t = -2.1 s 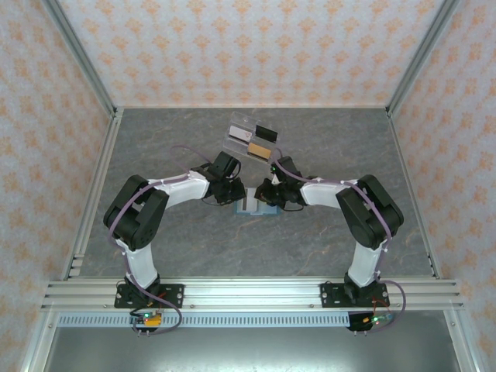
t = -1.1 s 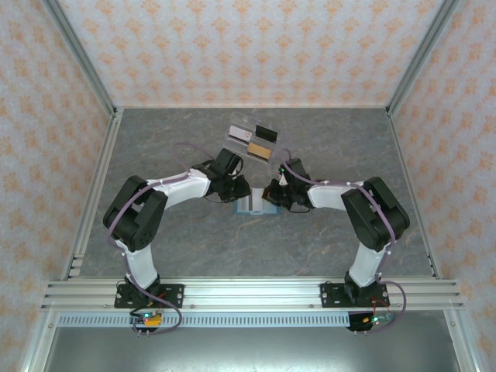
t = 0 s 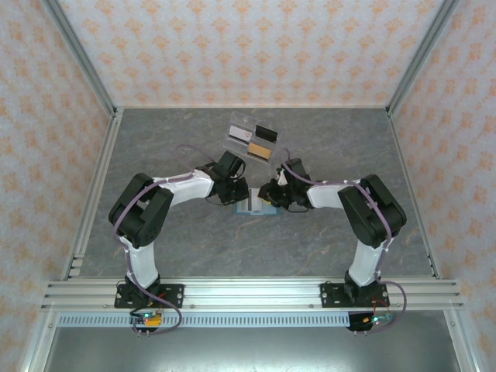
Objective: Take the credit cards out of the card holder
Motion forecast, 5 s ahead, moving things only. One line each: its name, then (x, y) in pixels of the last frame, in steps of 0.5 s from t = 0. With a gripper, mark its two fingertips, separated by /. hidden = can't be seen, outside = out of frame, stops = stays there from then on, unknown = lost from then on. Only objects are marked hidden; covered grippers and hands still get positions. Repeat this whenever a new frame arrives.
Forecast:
white card with black stripe: (254, 199) (261, 194) (263, 179) (262, 164) hidden hidden hidden hidden hidden hidden hidden
robot's left gripper: (244, 197)/(246, 197) (243, 197)/(250, 194) (246, 182)/(257, 174) (256, 175)/(260, 171) (257, 172)/(257, 172) (245, 157)/(245, 157) (236, 140)/(236, 140) (241, 132)/(241, 132) (240, 134)/(240, 134) (243, 134)/(243, 134) (244, 134)/(244, 134)
robot's right gripper: (258, 196)/(261, 198) (268, 194)/(268, 194) (271, 174)/(271, 174) (269, 161)/(269, 161) (269, 162)/(271, 164) (281, 163)/(297, 172) (288, 168)/(308, 176) stops

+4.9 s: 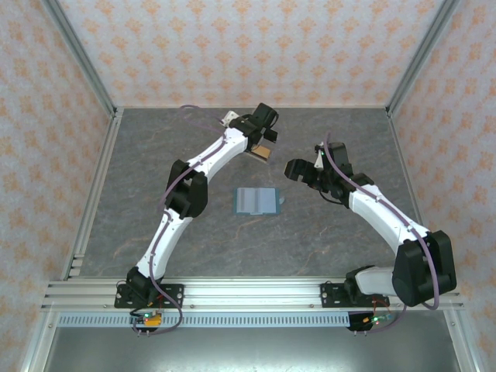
white card with black stripe: hidden hidden hidden hidden (245, 124) (245, 124) (245, 123) (250, 128) (253, 134) (256, 142) (258, 147)
clear acrylic card stand: (252, 139) (252, 138) (253, 137) (253, 137) (253, 136) (253, 136) (253, 136) (258, 139) (262, 146) (265, 153) (268, 158)
robot's left gripper: (244, 134)/(244, 134) (245, 134)/(246, 134) (245, 134)/(248, 130) (247, 134)/(253, 128) (217, 141)/(235, 131) (192, 176)/(218, 166) (192, 183)/(218, 172) (194, 184)/(220, 174) (196, 185)/(221, 175) (198, 186)/(224, 176) (190, 195)/(215, 184)
robot's right gripper: (289, 170)/(310, 177) (289, 170)/(310, 178) (288, 170)/(309, 178) (289, 171)/(310, 178) (285, 170)/(303, 178) (274, 152)/(286, 158) (273, 146)/(282, 150) (278, 149)/(283, 151) (289, 167)/(293, 168) (283, 163)/(297, 166) (254, 199)/(268, 198)

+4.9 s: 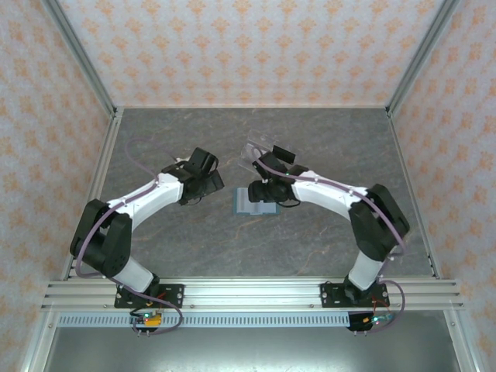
robot's left gripper: (190, 194)/(215, 183) (200, 196)/(221, 186) (228, 200)/(239, 194) (230, 199)/(238, 195) (228, 199)/(234, 195) (238, 199)/(243, 195) (243, 199)/(248, 196) (248, 200)/(253, 196) (256, 199)/(262, 195) (269, 195)/(277, 190) (249, 189)/(258, 183)
robot's right gripper: (254, 195)/(270, 194) (256, 203)/(269, 201) (260, 202)/(269, 201) (256, 198)/(269, 197) (253, 204)/(266, 202) (257, 202)/(266, 201) (259, 202)/(266, 201) (261, 201)/(268, 201) (266, 195)/(273, 195) (277, 188)/(285, 189) (262, 186)/(273, 187)

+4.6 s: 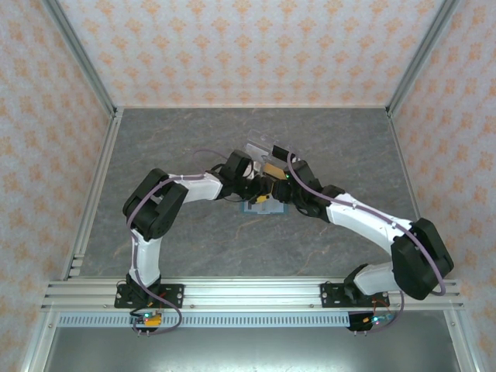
robot's left gripper: (269, 197)/(277, 192) (242, 186)/(251, 180) (235, 191)/(243, 185) (242, 199)/(248, 195) (244, 203)/(250, 199) (245, 201)/(250, 199) (245, 200)/(252, 197) (245, 201)/(252, 197) (246, 201)/(251, 198) (249, 200)/(249, 200) (249, 197)/(249, 197)
robot's right gripper: (277, 188)/(286, 190) (258, 189)/(269, 190) (254, 200)/(267, 200) (259, 202)/(268, 202) (259, 202)/(268, 202) (260, 202)/(268, 202) (260, 202)/(268, 202) (261, 202)/(269, 202) (261, 202)/(269, 202) (262, 202)/(270, 202) (262, 197)/(273, 198)

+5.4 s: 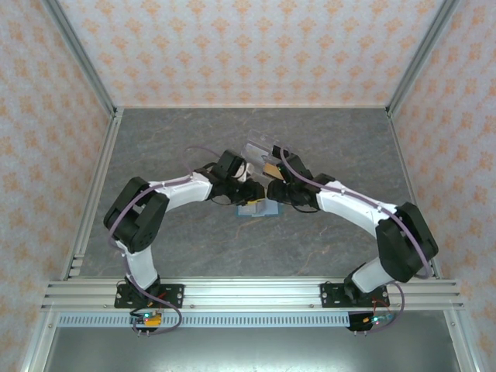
white patterned card: (260, 202) (264, 202) (264, 202) (264, 202) (263, 202) (256, 200) (254, 200) (253, 201) (248, 199) (242, 180) (245, 159)
robot's left gripper: (259, 200)/(265, 197) (255, 197)/(263, 193) (251, 197)/(257, 194) (253, 200)/(258, 197) (257, 198)/(257, 198) (248, 197)/(248, 197) (247, 195)/(247, 195) (248, 199)/(251, 197) (247, 198)/(247, 198) (235, 180)/(235, 180) (240, 154)/(240, 154)
robot's right gripper: (272, 192)/(283, 195) (273, 192)/(282, 193) (267, 200)/(275, 201) (266, 202)/(272, 203) (266, 202)/(272, 203) (267, 201)/(272, 202) (259, 196)/(266, 197) (260, 201)/(265, 202) (258, 197)/(265, 199) (253, 175)/(266, 181) (250, 151)/(254, 160)

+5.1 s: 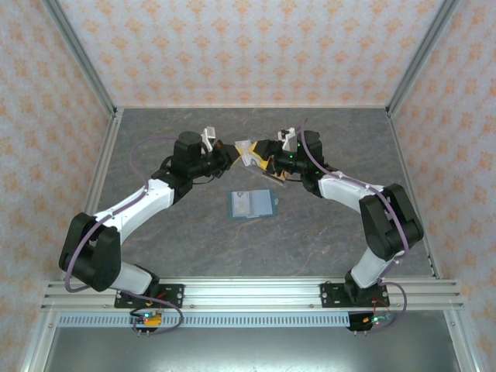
white patterned card: (246, 153) (251, 149) (255, 144) (258, 144) (258, 149) stops
robot's left gripper: (242, 153)/(242, 153) (233, 165)/(239, 158) (204, 182)/(224, 167) (199, 184)/(220, 169) (202, 188)/(222, 173) (203, 190)/(224, 175) (197, 197)/(219, 183) (195, 197)/(217, 184) (207, 200)/(226, 189) (223, 197)/(231, 191) (233, 201)/(240, 196)
robot's right gripper: (249, 150)/(253, 158) (253, 158)/(254, 158) (267, 146)/(267, 146) (262, 145)/(262, 145) (257, 147)/(257, 147) (254, 146)/(259, 141) (256, 151)/(268, 148) (243, 194)/(255, 193) (250, 204)/(261, 203) stops

